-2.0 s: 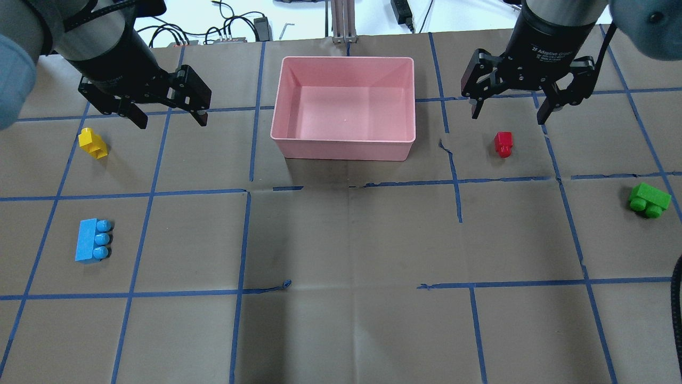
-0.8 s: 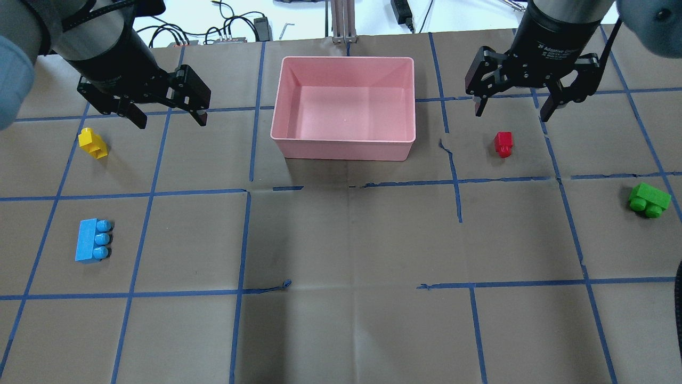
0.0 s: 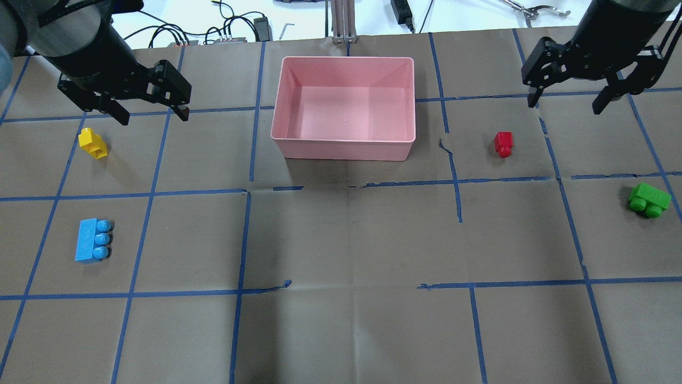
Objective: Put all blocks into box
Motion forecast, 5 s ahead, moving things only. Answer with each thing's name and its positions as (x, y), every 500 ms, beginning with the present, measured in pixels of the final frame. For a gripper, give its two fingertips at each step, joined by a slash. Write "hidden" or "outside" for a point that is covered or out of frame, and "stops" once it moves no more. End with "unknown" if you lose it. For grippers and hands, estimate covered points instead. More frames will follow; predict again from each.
blue block: (94, 240) (94, 240) (94, 240) (94, 240) (94, 240) (94, 240) (94, 240) (92, 238) (120, 202) (183, 135) (247, 98)
green block: (649, 199) (649, 199) (649, 199) (649, 199) (649, 199) (649, 199) (649, 199) (649, 199) (650, 199) (652, 199) (664, 187)
robot's left gripper: (130, 121)/(185, 116) (75, 130)/(127, 122) (34, 164)/(81, 156) (50, 197)/(90, 192) (71, 223)/(108, 218) (79, 238)/(115, 233) (80, 245)/(116, 241) (85, 243)/(109, 240) (101, 208)/(124, 206) (162, 137)/(184, 140) (241, 91)/(264, 95)
robot's right gripper: (529, 105)/(589, 111) (567, 103)/(626, 106) (636, 95)/outside outside outside (676, 150)/outside (653, 172)/outside (635, 187)/(677, 207) (631, 191)/(673, 210) (630, 195)/(665, 211) (643, 185)/(674, 199)

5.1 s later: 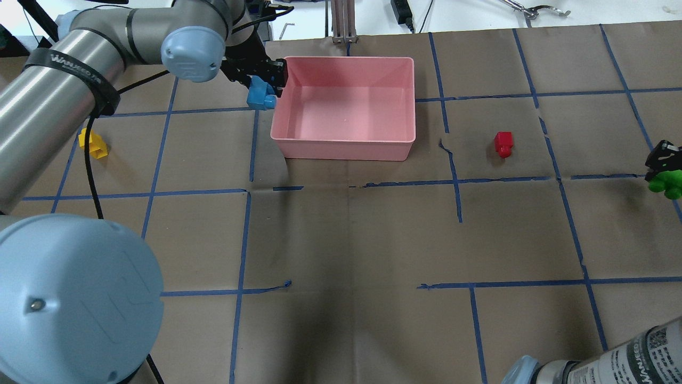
blue block: (262, 92) (308, 119) (323, 117) (332, 117) stops
green block: (668, 183) (672, 146) (639, 109) (595, 71) (493, 65) (394, 61) (377, 87) (376, 102) stops
yellow block: (93, 143) hidden hidden (93, 143) (93, 143) (93, 143) (93, 143) (91, 143) (113, 137) (172, 118) (231, 100)
robot's left gripper: (254, 90)/(277, 93) (300, 108)/(315, 109) (296, 104)/(314, 105) (220, 86)/(258, 84) (116, 95)/(156, 89) (60, 119)/(98, 112) (63, 131)/(98, 126) (76, 147)/(106, 143) (84, 147)/(97, 145) (107, 121)/(121, 120) (214, 97)/(228, 100)
robot's right gripper: (649, 178)/(680, 192) (651, 137)/outside (609, 88)/(647, 98) (525, 70)/(562, 78) (435, 62)/(469, 73) (370, 68)/(399, 74) (363, 88)/(390, 89) (357, 84)/(393, 84) (370, 74)/(409, 76) (430, 66)/(474, 69) (474, 86)/(518, 87)

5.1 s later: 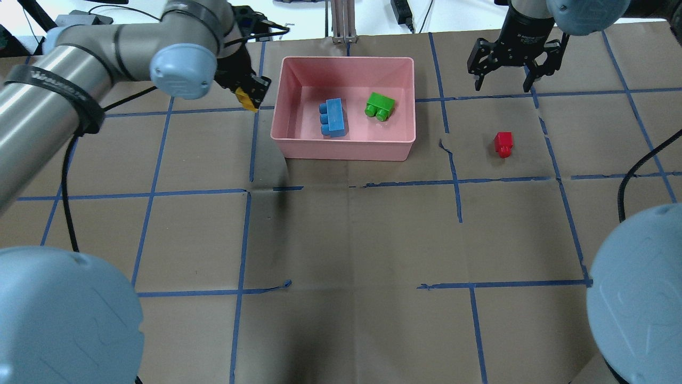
yellow block: (245, 96) (305, 116) (309, 126) (300, 135) stops
red block: (503, 144) (503, 144) (503, 144) (504, 143) (508, 140) (520, 119) (503, 94) (429, 84) (369, 89) (360, 110) (357, 117)
robot's left gripper: (243, 99)/(256, 104) (304, 116)/(316, 122) (292, 108)/(319, 122) (251, 82)/(289, 99) (199, 89)/(244, 105) (177, 132)/(228, 147) (154, 144)/(210, 154) (143, 132)/(199, 133) (144, 130)/(201, 124) stops
robot's right gripper: (479, 89)/(523, 91) (497, 109)/(537, 112) (491, 130)/(528, 134) (489, 148)/(521, 151) (497, 149)/(513, 151) (507, 126)/(522, 128) (505, 98)/(522, 101) (411, 90)/(428, 94) (359, 97)/(373, 99) (349, 89)/(376, 92) (353, 70)/(392, 74)

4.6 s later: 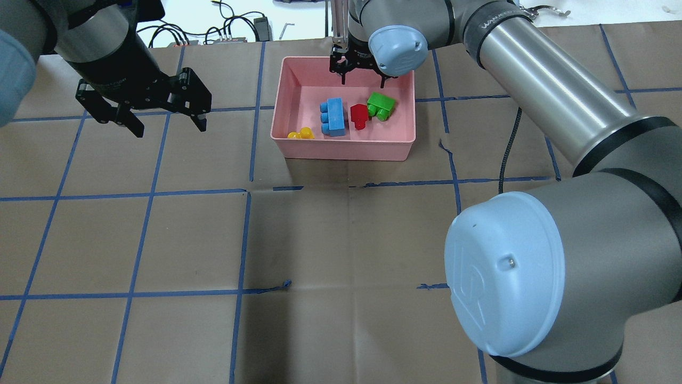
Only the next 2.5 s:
robot's right gripper: (346, 82)/(380, 86) (361, 69)/(401, 74) (407, 67)/(454, 74) (434, 69)/(485, 75) (453, 109)/(506, 115) (460, 108)/(514, 114)

